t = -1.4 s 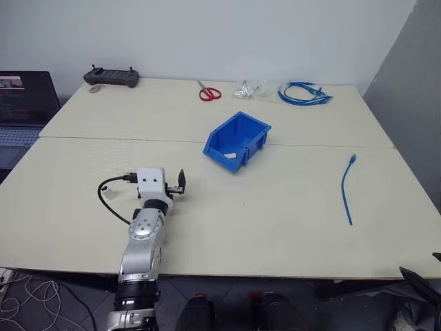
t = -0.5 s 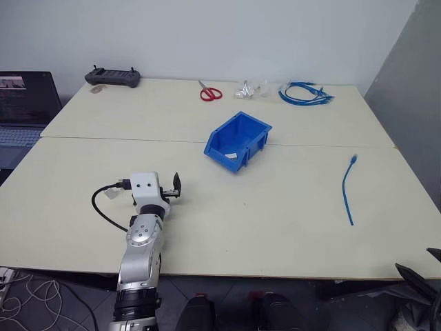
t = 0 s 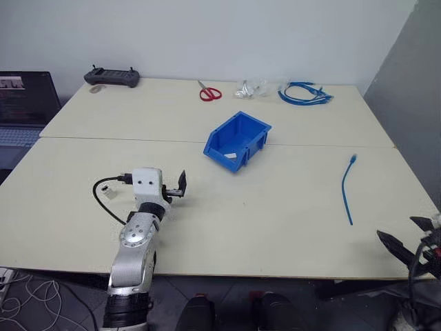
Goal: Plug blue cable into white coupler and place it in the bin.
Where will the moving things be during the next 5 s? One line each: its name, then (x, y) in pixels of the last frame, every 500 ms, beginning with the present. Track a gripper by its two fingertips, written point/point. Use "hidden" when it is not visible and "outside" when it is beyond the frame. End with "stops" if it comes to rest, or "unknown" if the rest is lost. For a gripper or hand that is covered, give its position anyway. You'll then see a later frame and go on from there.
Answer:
short blue cable: (344, 189) (344, 189) (344, 189) (344, 189) (344, 189) (343, 186) (308, 197) (270, 219) (264, 228) stops
left gripper: (144, 170)/(184, 170) (193, 170)/(220, 183) (242, 171)/(257, 195) (261, 170)/(271, 199) (260, 170)/(270, 199) (255, 175)/(265, 204) (216, 203)/(234, 229) (185, 225)/(211, 247) (194, 223)/(215, 247) (215, 224)/(225, 249) (219, 232)/(225, 248)
right gripper: (376, 230)/(409, 217) (358, 211)/(391, 203) (341, 192)/(373, 189) (336, 178)/(361, 177) (340, 172)/(352, 172) (333, 172)/(338, 170) (286, 193)/(288, 190) (247, 225)/(246, 219) (256, 256)/(253, 231) (272, 265)/(270, 229) (273, 254)/(276, 222)

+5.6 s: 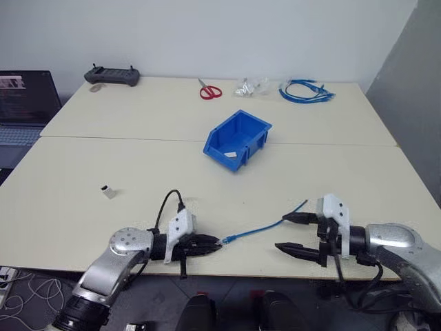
short blue cable: (266, 227) (284, 204) (290, 190) (291, 184) (288, 174) (284, 159) (285, 159) (287, 160) (290, 153) (292, 147) (278, 158)
white coupler: (106, 193) (106, 193) (106, 193) (106, 193) (106, 193) (106, 193) hidden hidden hidden (230, 201) (234, 217)
left gripper: (220, 240)/(223, 246) (242, 227)/(244, 231) (249, 222)/(251, 226) (247, 222)/(250, 228) (200, 218)/(214, 228) (105, 197)/(140, 200) (93, 194)/(121, 188) (100, 193)/(112, 190) (165, 184)/(174, 188) (230, 198)/(235, 209) (234, 214)/(237, 225)
right gripper: (274, 244)/(282, 217) (256, 224)/(259, 210) (248, 217)/(249, 212) (247, 213)/(247, 210) (244, 202)/(245, 199) (240, 189)/(241, 186) (243, 190)/(243, 187) (245, 192)/(246, 189) (245, 188)/(246, 185) (245, 183)/(246, 181) (236, 202)/(238, 197)

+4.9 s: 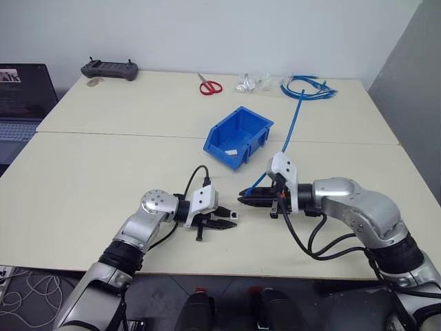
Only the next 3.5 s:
short blue cable: (280, 156) (269, 168) (264, 168) (257, 169) (253, 170) (248, 174) (261, 148) (273, 102)
white coupler: (234, 217) (234, 217) (234, 218) (234, 219) (233, 221) (230, 223) (232, 194) (235, 146)
left gripper: (234, 214)/(237, 225) (234, 214)/(237, 225) (234, 214)/(237, 225) (235, 215)/(238, 226) (234, 216)/(237, 227) (231, 216)/(234, 229) (215, 189)/(227, 207) (188, 155)/(213, 172)
right gripper: (237, 199)/(238, 194) (234, 213)/(235, 208) (229, 214)/(231, 208) (230, 217)/(231, 211) (228, 219)/(229, 213) (224, 220)/(226, 215) (229, 189)/(231, 184) (234, 137)/(235, 133)

